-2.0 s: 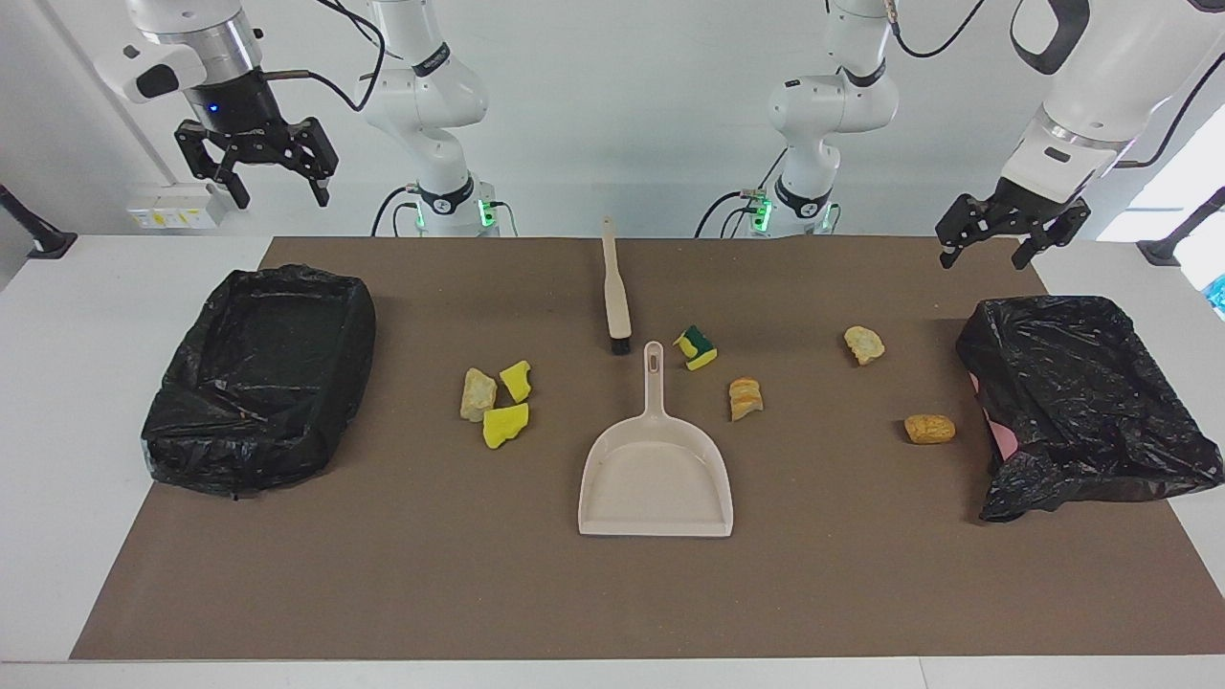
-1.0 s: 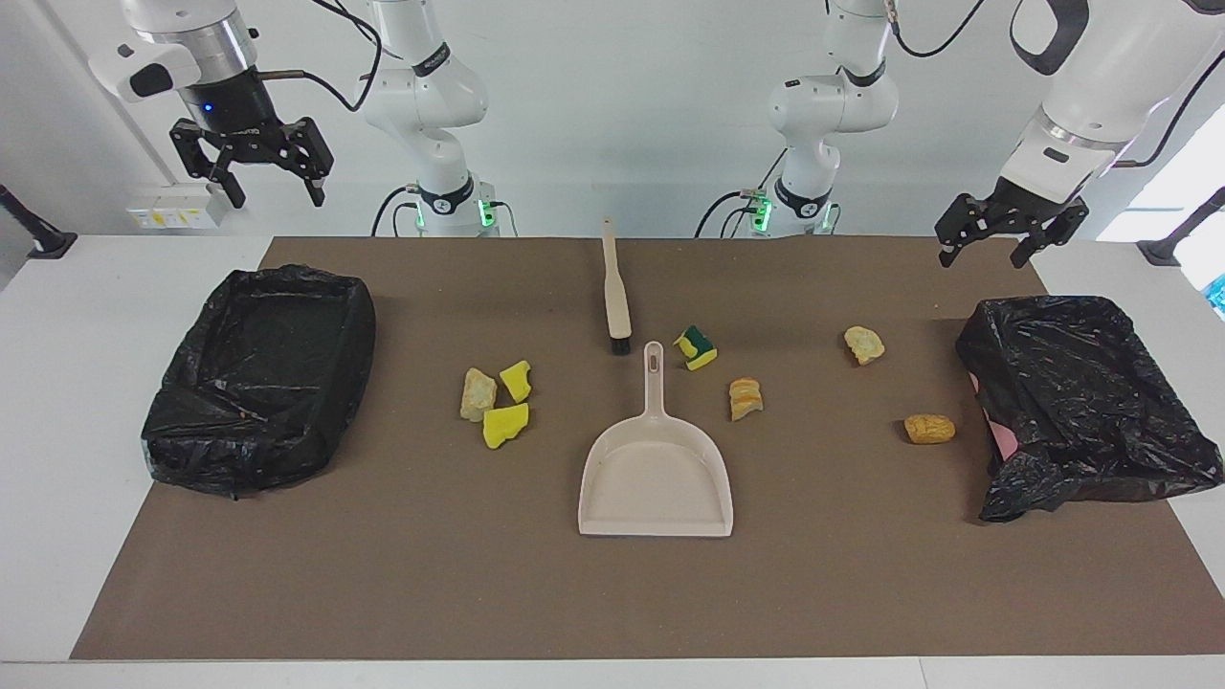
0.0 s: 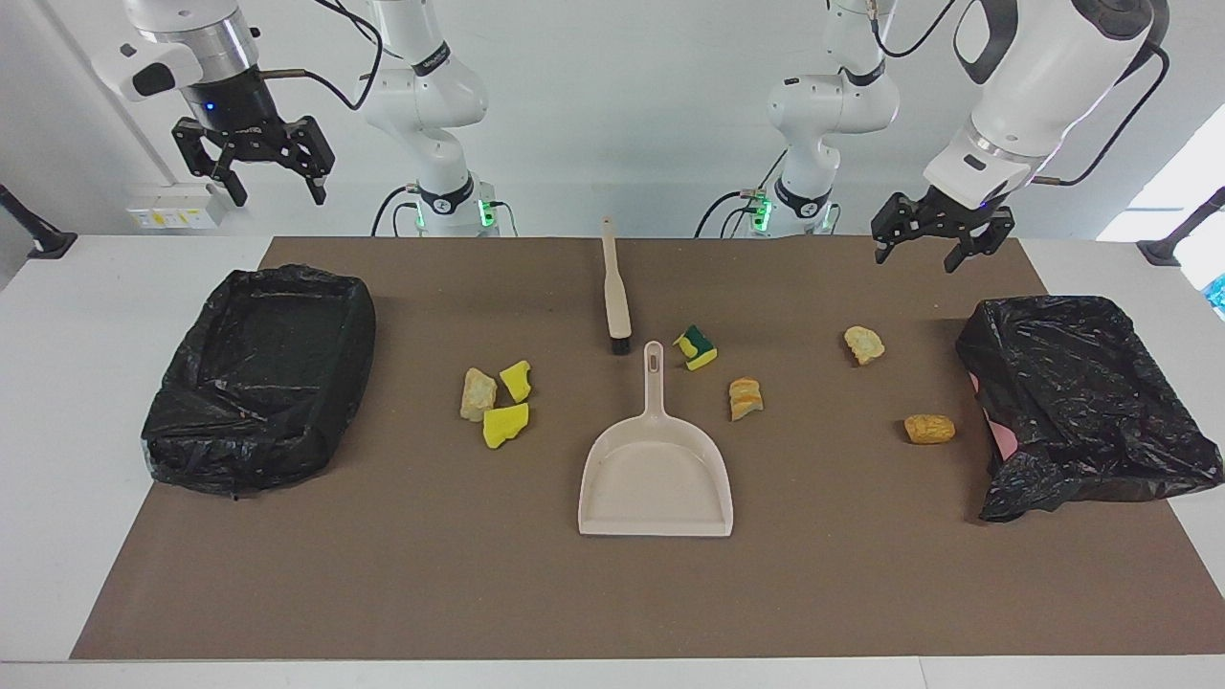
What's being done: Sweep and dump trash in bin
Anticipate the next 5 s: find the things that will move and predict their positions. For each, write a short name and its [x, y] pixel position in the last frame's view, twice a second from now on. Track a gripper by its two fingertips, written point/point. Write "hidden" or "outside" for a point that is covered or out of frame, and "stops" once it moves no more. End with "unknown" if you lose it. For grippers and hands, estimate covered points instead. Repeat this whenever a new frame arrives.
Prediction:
beige hand brush: [614, 297] [614, 297] [614, 297] [614, 297] [614, 297] [614, 297] [614, 298] [654, 295] [720, 305] [821, 331] [913, 363]
robot's left gripper: [883, 259]/[948, 267] [805, 259]/[866, 270] [720, 253]/[777, 264] [643, 253]/[694, 260] [594, 257]/[640, 264] [587, 261]/[631, 265] [609, 266]/[622, 267] [641, 263]/[653, 262] [695, 264]/[708, 261] [784, 295]/[795, 288] [876, 338]/[887, 329]
robot's right gripper: [245, 201]/[318, 201] [249, 199]/[320, 202] [254, 198]/[323, 201] [265, 194]/[333, 198] [266, 194]/[334, 198] [273, 195]/[342, 197] [277, 196]/[346, 198] [279, 197]/[347, 199] [326, 215]/[395, 213] [382, 263]/[449, 259] [533, 329]/[593, 329]

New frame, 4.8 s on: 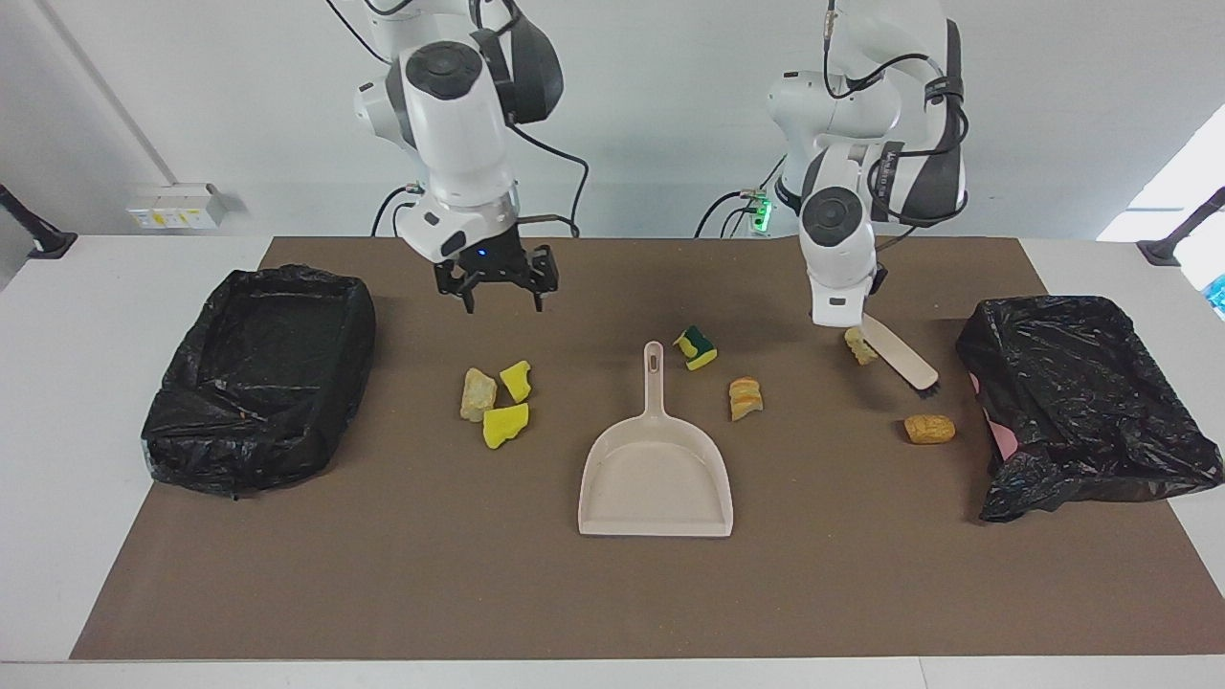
beige hand brush: [894, 350] [946, 384] [954, 402] [898, 406] [826, 392] [815, 365] [888, 340] [923, 319] [895, 321] [861, 328] [813, 344]
beige dustpan: [655, 469] [655, 469] [655, 469] [658, 470] [658, 472] [639, 439] [606, 361] [606, 341] [622, 343] [634, 344] [634, 344]
striped croissant piece: [745, 398] [745, 398] [745, 398] [745, 398] [734, 390] [722, 381] stops
golden brown bread roll: [930, 429] [930, 429] [915, 425] [860, 418] [789, 401] [751, 387] stops
pale bread piece: [863, 344] [863, 344] [863, 344] [863, 344] [863, 344] [863, 344] [863, 344] [863, 344] [856, 343] [840, 344] [792, 351]
robot's left gripper: [848, 319]/[859, 310] [914, 357]/[927, 351] [941, 365]/[956, 364] [914, 364]/[929, 368] [828, 360]/[841, 366] [810, 332]/[823, 339] [882, 295]/[897, 298] [906, 279]/[919, 279] [871, 282]/[884, 281] [845, 290]/[858, 289] [789, 322]/[801, 320]
robot's right gripper: [477, 310]/[539, 308] [598, 352]/[653, 354] [630, 373]/[682, 370] [639, 377]/[664, 375] [631, 386]/[649, 382] [556, 360]/[572, 351] [512, 317]/[521, 302] [517, 319]/[521, 304] [546, 322]/[550, 308] stops

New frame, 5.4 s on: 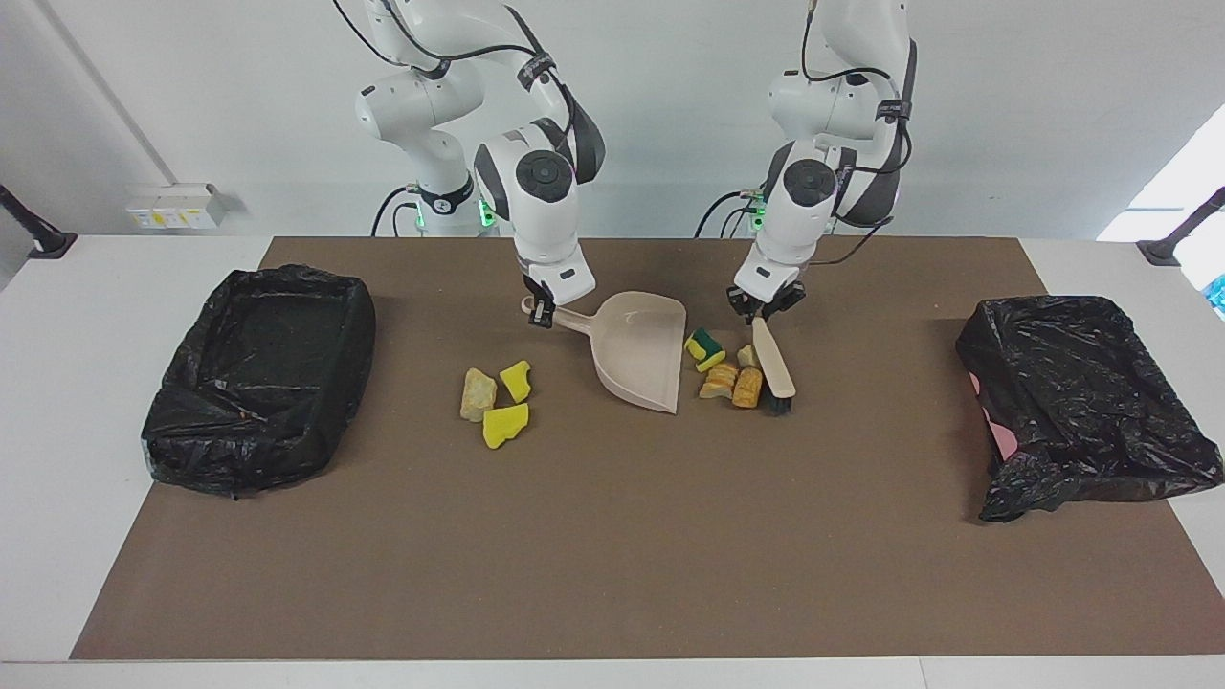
beige hand brush: [769, 352] [705, 332] [664, 319] [689, 332] [720, 339] [687, 316] [661, 304] [649, 302] stops
beige dustpan: [634, 344] [634, 344] [631, 346] [610, 353] [533, 355] [363, 334] [275, 317] [240, 304] [224, 297] [223, 282] [296, 282]
green and yellow sponge piece: [704, 348] [659, 335] [619, 324] [598, 328] [521, 324] [358, 301] [278, 286] [256, 277] [278, 280] [290, 296] [284, 301]
striped croissant piece: [718, 381] [659, 370] [611, 361] [590, 366] [503, 368] [330, 345] [254, 331] [249, 328] [289, 337] [283, 342] [274, 348]
golden brown bread roll: [747, 387] [690, 383] [645, 380] [628, 385] [543, 390] [362, 368] [290, 354] [289, 348] [320, 346] stops
pale bread piece: [748, 356] [683, 341] [634, 330] [619, 335] [544, 334] [380, 312] [305, 299] [293, 297] [317, 311] stops
robot's left gripper: [748, 323]/[760, 321] [690, 301]/[702, 302] [650, 283]/[662, 285] [677, 300]/[690, 301] [700, 299]/[713, 299] [668, 278]/[680, 277] [641, 270]/[654, 269] [636, 286]/[681, 280] [676, 330]/[724, 326] [776, 354]/[831, 352] [851, 337]/[911, 336]
robot's right gripper: [546, 326]/[551, 311] [546, 326]/[551, 311] [546, 326]/[551, 311] [534, 327]/[539, 312] [437, 318]/[447, 303] [252, 285]/[266, 271] [136, 251]/[151, 238] [120, 257]/[129, 241] [101, 255]/[108, 237] [78, 235]/[84, 217] [185, 221]/[192, 203]

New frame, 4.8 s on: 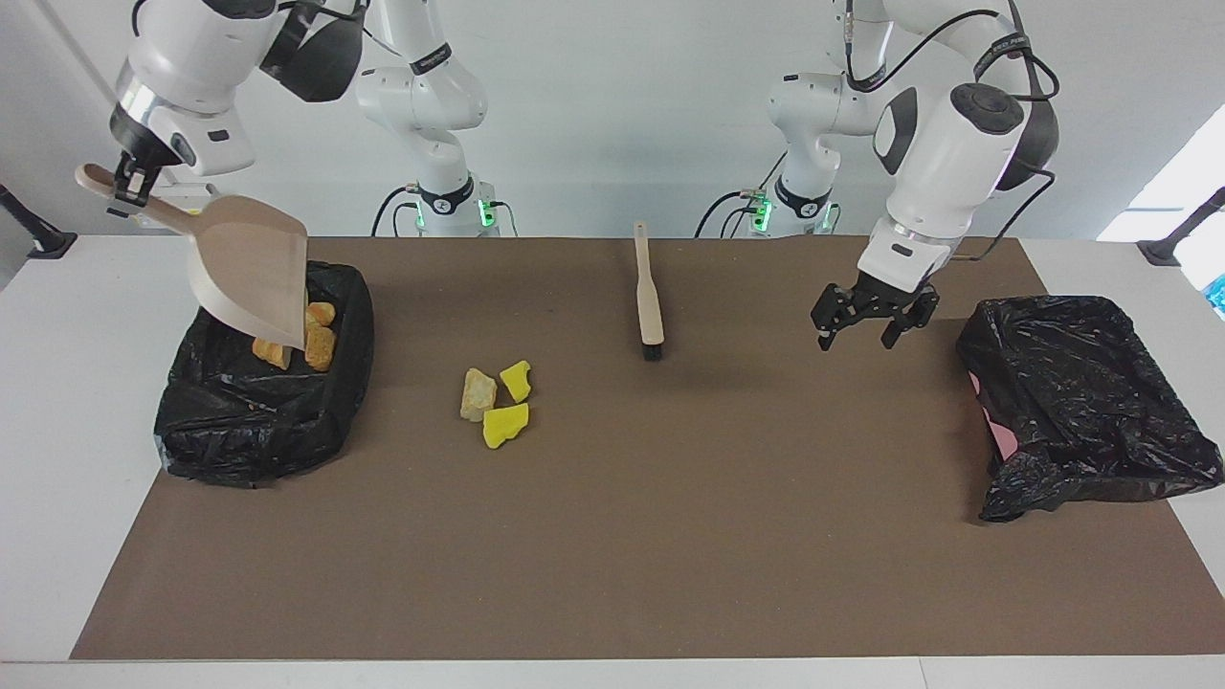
beige dustpan: [243, 262] [384, 315] [531, 383] [623, 447] [669, 485] [681, 488] stops
robot's left gripper: [828, 345]/[886, 344] [896, 319]/[958, 321] [923, 301]/[985, 302] [929, 283]/[993, 283] [926, 278]/[990, 279] [919, 279]/[982, 281] [876, 299]/[939, 305] [804, 331]/[864, 340] [723, 361]/[780, 369] [674, 379]/[729, 383] [649, 384]/[702, 387]
robot's right gripper: [120, 211]/[126, 193] [276, 247]/[290, 233] [478, 298]/[496, 290] [599, 350]/[617, 347] [655, 388]/[673, 387] [660, 389]/[683, 388] [646, 343]/[699, 338] [614, 245]/[663, 237] [619, 245]/[663, 236] [624, 255]/[662, 248] [637, 257]/[649, 255]

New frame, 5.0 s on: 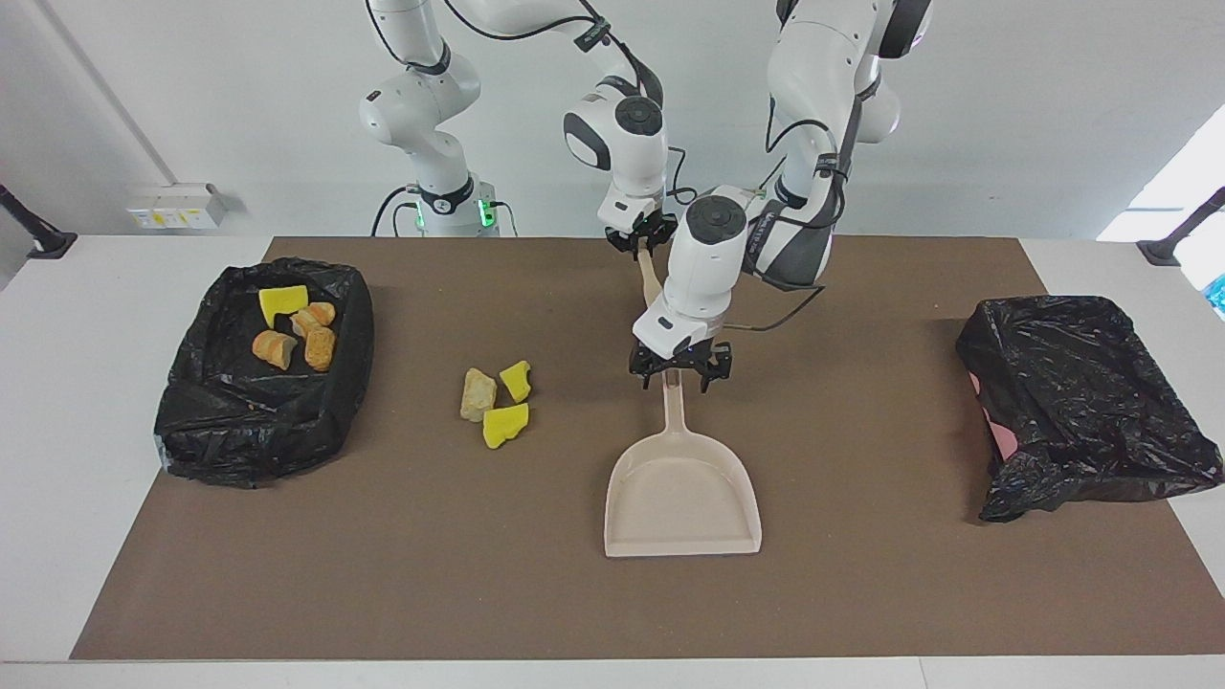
beige hand brush: [653, 299] [607, 302] [503, 324] [442, 359] [476, 370] [479, 355] [471, 347] [516, 349] [594, 345] [532, 355] [510, 394]
beige dustpan: [681, 488] [681, 488] [681, 489] [701, 487] [725, 482] [713, 456] [690, 419] [672, 393] [644, 376] stops
beige bread chunk: [477, 394] [477, 394] [477, 394] [477, 394] [506, 388] [530, 383] [530, 383] [556, 376] [623, 359] [624, 365] [622, 375]
small yellow sponge piece with green backing: [515, 379] [515, 379] [515, 379] [515, 379] [539, 377] [560, 375] [561, 375] [584, 368] [643, 349] [650, 354] [647, 359]
large yellow sponge piece: [505, 423] [505, 423] [505, 423] [505, 423] [524, 422] [540, 421] [540, 421] [543, 420] [551, 417] stops
robot's left gripper: [648, 386]/[701, 389] [646, 397]/[694, 399] [665, 404]/[683, 405] [699, 398]/[718, 401] [756, 387]/[775, 393] [777, 387]/[791, 401] [779, 383]/[783, 400] [745, 369]/[748, 384] [722, 352]/[723, 366] stops
robot's right gripper: [637, 258]/[649, 255] [599, 256]/[612, 254] [480, 268]/[495, 267] [417, 303]/[432, 302] [461, 313]/[475, 311] [484, 301]/[498, 300] [444, 283]/[459, 283] [492, 297]/[505, 295] [574, 297]/[586, 294] [514, 300]/[529, 298] [474, 344]/[488, 340]

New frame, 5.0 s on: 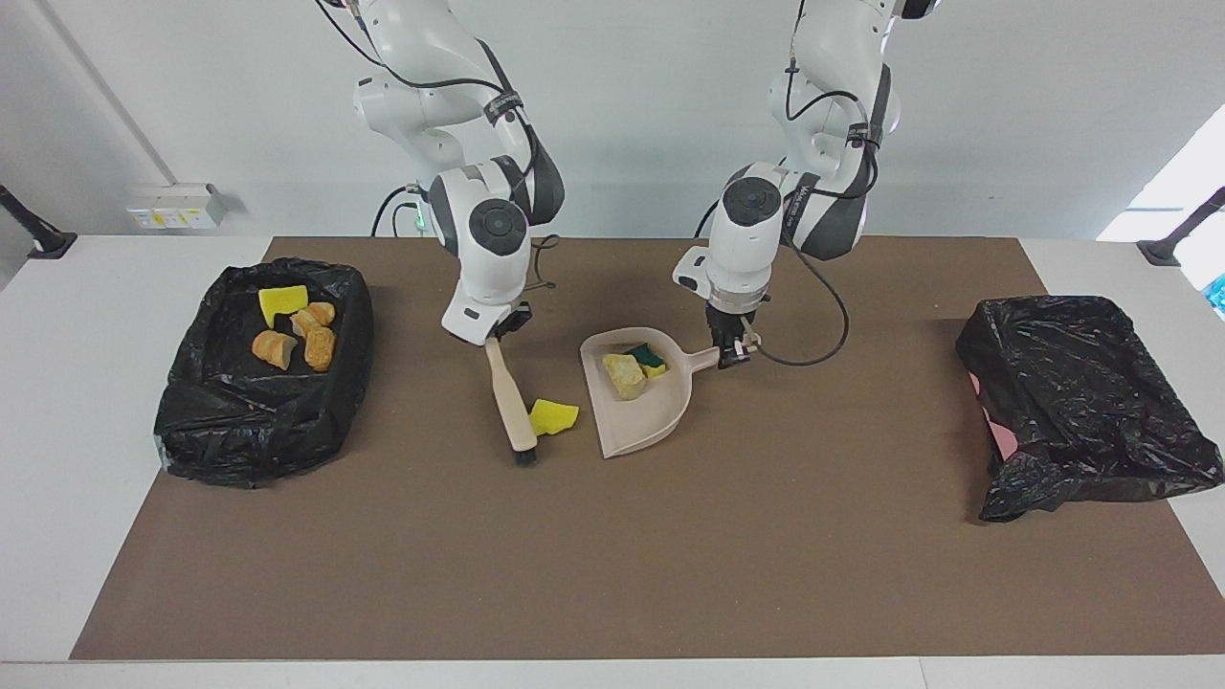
beige hand brush: [509, 396] [597, 370] [542, 315] [585, 244] [614, 274] [618, 286] stops
beige dustpan: [641, 385] [641, 385] [656, 402] [694, 417] [785, 411] [871, 394] [962, 364] [1046, 337] [1112, 329] [1147, 332] [1167, 330]
beige bread chunk: [622, 375] [643, 373] [658, 390] [694, 405] [785, 396] [870, 380] [960, 353] [1044, 325] [1105, 318] [1111, 324] [1080, 331]
small yellow sponge piece with green backing: [647, 360] [649, 356] [662, 371] [698, 384] [784, 372] [865, 357] [949, 332] [1031, 307] [1095, 299] [1114, 307] [1104, 325]
large yellow sponge piece: [553, 417] [639, 396] [649, 419] [685, 436] [779, 430] [866, 413] [959, 384] [1046, 355] [1113, 349] [1130, 360] [1115, 377]
robot's left gripper: [718, 354]/[723, 367] [717, 353]/[723, 367] [734, 367]/[740, 381] [781, 383]/[788, 398] [871, 374]/[881, 391] [956, 365]/[966, 382] [1047, 342]/[1059, 358] [1137, 301]/[1151, 316] [1215, 284]/outside outside outside
robot's right gripper: [481, 342]/[495, 339] [572, 318]/[586, 313] [531, 259]/[547, 258] [576, 193]/[591, 192] [610, 223]/[623, 223] [611, 241]/[624, 241] [612, 241]/[625, 241] [609, 243]/[646, 241] [554, 292]/[604, 294] [432, 343]/[487, 346] [307, 298]/[370, 305]

